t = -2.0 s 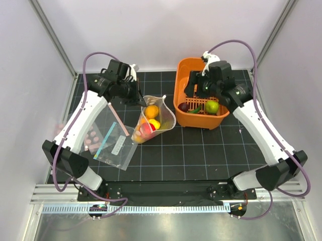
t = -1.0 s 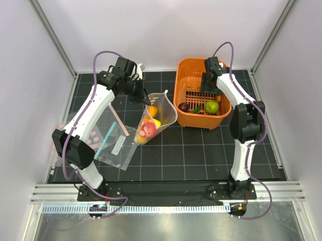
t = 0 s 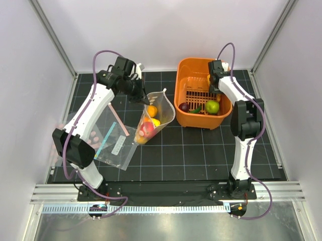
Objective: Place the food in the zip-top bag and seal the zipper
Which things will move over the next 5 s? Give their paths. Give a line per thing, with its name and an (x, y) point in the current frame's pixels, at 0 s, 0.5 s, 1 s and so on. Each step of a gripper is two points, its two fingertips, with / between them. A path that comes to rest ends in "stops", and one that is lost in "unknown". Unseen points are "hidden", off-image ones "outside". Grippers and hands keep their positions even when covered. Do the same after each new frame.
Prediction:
clear polka-dot zip-top bag: (154, 116) (155, 116) (156, 116) (159, 116) stops
knobbly orange ginger root: (217, 92) (217, 92) (215, 83) (177, 89) (170, 105) (168, 109) (166, 111) (164, 112) (161, 112) (162, 113) (164, 113)
red apple: (147, 129) (147, 129) (150, 129) (154, 129) (155, 127) stops
round orange: (151, 111) (151, 111) (152, 110) (158, 110) stops
yellow lemon: (154, 124) (154, 124) (156, 123) (160, 123) stops
small yellow-orange fruit: (141, 139) (141, 139) (143, 139) (146, 137) (147, 135) (148, 135) (149, 137) (148, 137) (146, 138) (146, 136) (147, 135)
yellow-orange mango: (146, 120) (146, 120) (147, 120) (150, 121) (152, 119) (153, 119) (153, 120) (152, 120) (151, 120) (152, 119) (153, 118)
robot's left gripper: (149, 103)/(149, 103) (149, 103)/(149, 103) (150, 103)/(150, 103) (153, 102)/(153, 102) (154, 100)/(154, 100) (154, 100)/(154, 100) (157, 101)/(157, 101) (155, 101)/(155, 101) (153, 101)/(153, 101) (154, 102)/(154, 102) (156, 100)/(156, 100)
robot's right gripper: (215, 93)/(222, 94) (217, 92)/(221, 92) (216, 84)/(219, 84) (183, 90)/(185, 91) (172, 108)/(174, 109) (169, 108)/(171, 109) (158, 106)/(169, 107) (183, 88)/(193, 91) (207, 83)/(220, 87) (211, 89)/(220, 91) (212, 89)/(219, 90)

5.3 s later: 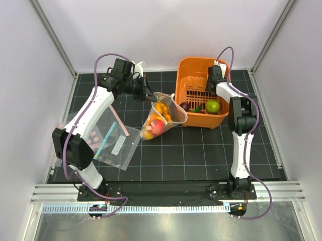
clear polka-dot zip-top bag: (163, 115) (162, 115) (163, 116) (165, 116) (165, 115) (165, 113) (166, 118) (166, 127) (165, 132) (163, 132) (168, 130)
knobbly orange ginger root: (165, 112) (165, 112) (165, 113) (167, 113) (168, 110) (168, 106) (168, 115) (170, 126) (171, 134) (168, 139) (172, 135)
red apple: (157, 127) (157, 127) (157, 127) (160, 128) (161, 126) (162, 124) (160, 130) (158, 139) (157, 144) (155, 146) (157, 140)
round orange: (160, 108) (160, 108) (160, 108) (162, 109) (163, 107) (163, 104) (163, 108) (163, 117) (166, 122) (176, 128) (186, 133)
yellow lemon: (160, 121) (160, 121) (161, 121) (163, 122) (164, 120) (164, 117) (164, 123) (164, 132) (164, 137) (164, 140) (170, 142)
small yellow-orange fruit: (148, 134) (148, 134) (148, 135) (151, 136) (152, 134) (154, 134) (151, 138) (148, 145) (147, 148) hidden hidden
yellow-orange mango: (153, 117) (153, 117) (154, 118) (156, 119) (157, 117) (157, 116) (157, 119) (156, 127) (158, 131) (162, 135) (177, 142)
robot's left gripper: (157, 100)/(157, 100) (157, 101)/(157, 101) (157, 101)/(157, 101) (158, 101)/(158, 101) (160, 98)/(160, 98) (160, 96)/(160, 96) (159, 102)/(159, 102) (157, 113)/(157, 113) (159, 116)/(159, 116) (160, 115)/(161, 114) (151, 108)/(158, 110)
robot's right gripper: (212, 90)/(219, 91) (215, 87)/(218, 88) (211, 75)/(215, 75) (178, 88)/(181, 87) (165, 106)/(171, 101) (172, 105)/(180, 100) (182, 98)/(187, 95) (179, 118)/(184, 109) (174, 122)/(174, 110) (173, 119)/(173, 118) (176, 114)/(176, 113)

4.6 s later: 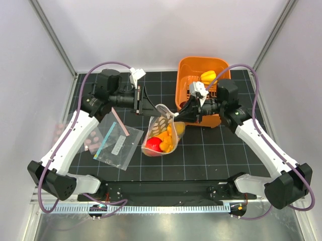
clear polka-dot zip-top bag: (163, 133) (169, 130) (170, 130) (169, 131) (170, 134) (170, 135) (170, 134) (172, 134) stops
knobbly orange ginger root: (168, 140) (172, 134) (173, 133) (173, 135) (173, 137) (172, 137) (172, 136) (173, 136) stops
red apple: (154, 146) (158, 139) (158, 137) (157, 137) (158, 140) (158, 139) (158, 137) (159, 139) stops
round orange: (177, 129) (187, 134) (190, 138) (188, 140) (189, 142) (190, 141) (189, 141) (191, 140) (192, 140) (192, 142) (193, 143)
yellow lemon: (164, 141) (172, 142) (173, 143) (171, 145) (172, 146) (172, 146) (171, 145) (173, 146) stops
yellow-orange mango: (163, 137) (180, 143) (184, 146) (183, 148) (184, 150) (185, 149) (184, 149) (187, 148) (188, 148) (188, 151) (188, 151)
robot's left gripper: (159, 114)/(161, 114) (151, 105)/(159, 108) (161, 98)/(168, 115) (178, 105)/(179, 124) (175, 114)/(176, 124) (173, 122)/(173, 122) (173, 123)/(173, 123) (173, 123)/(173, 123) (174, 114)/(175, 124) (177, 111)/(178, 121) (179, 116)/(179, 117)
robot's right gripper: (173, 119)/(173, 118) (176, 114)/(177, 113) (177, 121)/(177, 121) (176, 120)/(177, 119) (177, 122)/(178, 122) (176, 124)/(178, 120) (179, 125)/(181, 122) stops

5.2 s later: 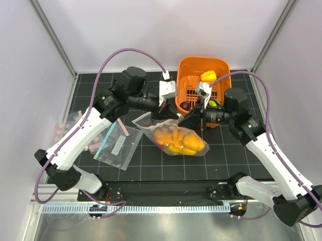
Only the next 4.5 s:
clear polka-dot zip-top bag: (173, 135) (173, 135) (176, 135) (180, 131) (191, 124) (193, 122) (192, 125) (190, 126) (186, 126) (185, 126)
knobbly orange ginger root: (174, 138) (174, 139) (177, 137) (179, 132) (188, 126) (190, 126) (189, 127) (188, 128) (186, 126) (186, 126)
red apple: (160, 141) (160, 141) (163, 141) (169, 140) (179, 135) (179, 133) (177, 133) (175, 134) (171, 134) (171, 134)
round orange: (193, 143) (192, 144) (196, 139) (199, 126) (207, 121) (208, 124) (207, 126) (204, 131) (200, 134) (200, 134)
yellow lemon: (175, 148) (174, 148) (179, 146) (186, 139) (196, 133) (197, 134) (195, 136) (190, 137) (184, 137) (184, 137)
small yellow-orange fruit: hidden hidden hidden (178, 146) (182, 143) (181, 142) (178, 142) (175, 143) (170, 145) (170, 145)
yellow-orange mango: (188, 151) (187, 152) (192, 147) (196, 137) (203, 133) (203, 133) (200, 136) (195, 140) (190, 143) (190, 143)
robot's left gripper: (179, 117)/(179, 117) (180, 117)/(180, 118) (178, 119)/(178, 120) (167, 125)/(167, 125) (160, 129)/(160, 130) (160, 125)/(160, 126) (161, 123)/(161, 123) (161, 119)/(161, 120) (142, 95)/(160, 103) (120, 103)/(139, 99)
robot's right gripper: (178, 124)/(179, 121) (178, 120)/(178, 120) (179, 119)/(179, 119) (187, 107)/(187, 107) (210, 94)/(210, 94) (217, 99)/(217, 99) (219, 103)/(219, 103) (220, 108)/(230, 110) (226, 97)/(245, 106) (233, 92)/(253, 103)

